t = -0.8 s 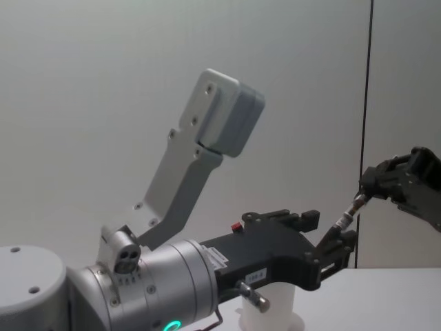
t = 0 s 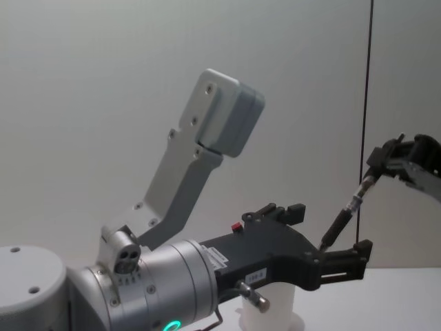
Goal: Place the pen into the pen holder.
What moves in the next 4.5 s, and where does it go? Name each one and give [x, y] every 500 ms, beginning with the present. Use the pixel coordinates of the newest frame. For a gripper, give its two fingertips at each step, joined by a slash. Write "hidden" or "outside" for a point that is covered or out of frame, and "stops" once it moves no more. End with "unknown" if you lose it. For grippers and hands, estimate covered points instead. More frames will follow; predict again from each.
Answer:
black and silver pen: [361, 192] [356, 175] [337, 164] [323, 172] [309, 180] [299, 187] [291, 194] [285, 200] hidden hidden
right gripper: [372, 162]/[378, 155] [366, 141]/[372, 138] [345, 132]/[352, 129] [329, 140]/[336, 138] [314, 149]/[320, 147] [303, 156]/[309, 154] [295, 163]/[301, 162] [284, 172]/[291, 171] [269, 178]/[278, 180] [262, 180]/[273, 183]

